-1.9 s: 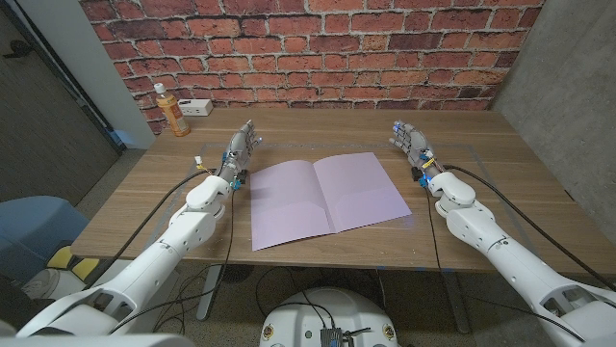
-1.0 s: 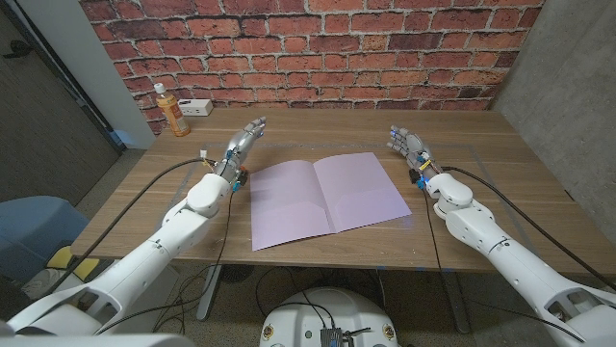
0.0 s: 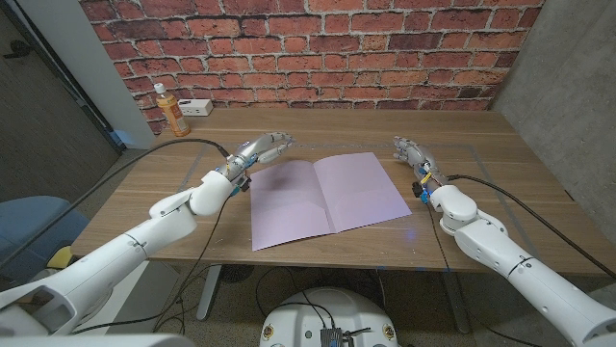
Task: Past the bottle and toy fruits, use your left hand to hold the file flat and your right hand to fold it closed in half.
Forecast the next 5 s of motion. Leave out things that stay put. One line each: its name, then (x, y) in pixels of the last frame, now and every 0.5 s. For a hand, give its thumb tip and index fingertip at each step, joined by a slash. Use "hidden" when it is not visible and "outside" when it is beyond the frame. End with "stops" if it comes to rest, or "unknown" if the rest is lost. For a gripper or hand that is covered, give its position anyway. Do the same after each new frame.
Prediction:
left robot hand: (290, 145)/(292, 138) (290, 157)/(294, 151) (291, 167)/(298, 164) (293, 177)/(299, 171) (294, 187)/(301, 178) (296, 187)/(304, 177) (299, 186)/(306, 176) stops
right robot hand: (395, 155)/(396, 139) (395, 161)/(394, 144) (395, 167)/(392, 150) (393, 171)/(387, 155) (391, 174)/(383, 160) (393, 173)/(385, 158) (395, 170)/(388, 154) (393, 163)/(385, 150) (390, 157)/(382, 145) stops

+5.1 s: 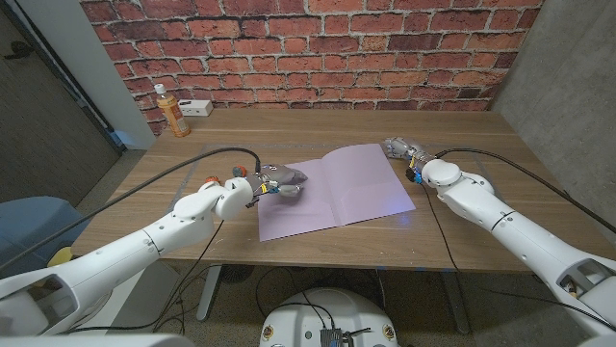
lilac paper file folder: (332, 192) (332, 187) (331, 184) (331, 181) (332, 177) (327, 178) (322, 179) (321, 179) (316, 181) (312, 184) (309, 186)
right robot hand: (389, 153)/(383, 144) (375, 146)/(373, 142) (368, 138)/(363, 137) (372, 124)/(364, 126) (381, 115)/(364, 120) (387, 115)/(368, 119) (394, 115)/(372, 118) (381, 122)/(361, 127) (369, 124)/(350, 131) (355, 127)/(340, 136) (344, 137)/(332, 145)

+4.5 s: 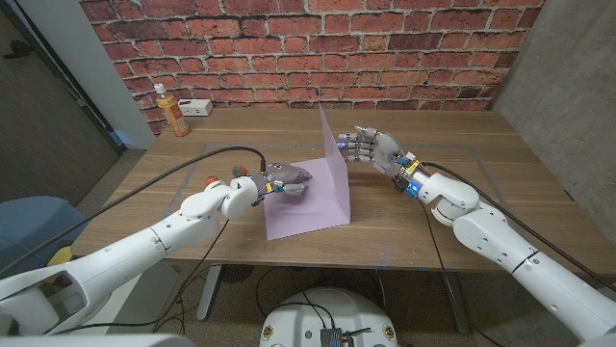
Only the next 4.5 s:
lilac paper file folder: (312, 184) (309, 186) (307, 187) (303, 190) (301, 191) (300, 191) (301, 198) stops
left robot hand: (305, 187)/(312, 176) (305, 187)/(311, 177) (304, 187)/(311, 177) (299, 185)/(306, 174) (286, 174)/(290, 161) (273, 156)/(274, 146) (262, 137)/(258, 132) (256, 131)/(258, 119) (248, 127)/(250, 107) (243, 131)/(239, 109)
right robot hand: (355, 127)/(340, 136) (344, 137)/(332, 145) (333, 148)/(324, 154) (326, 154)/(320, 161) (324, 158)/(317, 165) (321, 160)/(313, 168) (316, 162)/(306, 162) (316, 156)/(307, 154) (322, 149)/(314, 134) (338, 134)/(337, 115)

